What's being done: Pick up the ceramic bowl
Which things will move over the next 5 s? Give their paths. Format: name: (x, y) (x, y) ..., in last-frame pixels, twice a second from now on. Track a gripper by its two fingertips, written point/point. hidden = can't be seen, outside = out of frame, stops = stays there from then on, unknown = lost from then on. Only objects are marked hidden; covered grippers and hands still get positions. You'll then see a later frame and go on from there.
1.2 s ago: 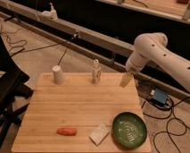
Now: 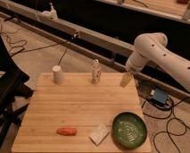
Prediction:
robot's right gripper: (123, 86)/(128, 70) (123, 86)/(128, 70) (123, 86)/(128, 70) (122, 89)/(127, 73) (124, 97)/(128, 81) (131, 103)/(136, 87) (138, 112)/(143, 96) (141, 116)/(145, 99) (139, 117)/(143, 100) (135, 126)/(138, 109) (134, 127)/(137, 116)

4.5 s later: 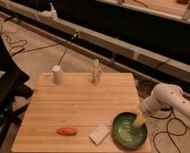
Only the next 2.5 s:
green ceramic bowl: (129, 130) (129, 132) (129, 133) (132, 128) (130, 119) (128, 108)
robot's right gripper: (135, 126)/(138, 109) (134, 127)/(137, 116) (137, 123)/(137, 121) (138, 116)/(138, 115) (137, 107)/(137, 107) (136, 97)/(137, 96)

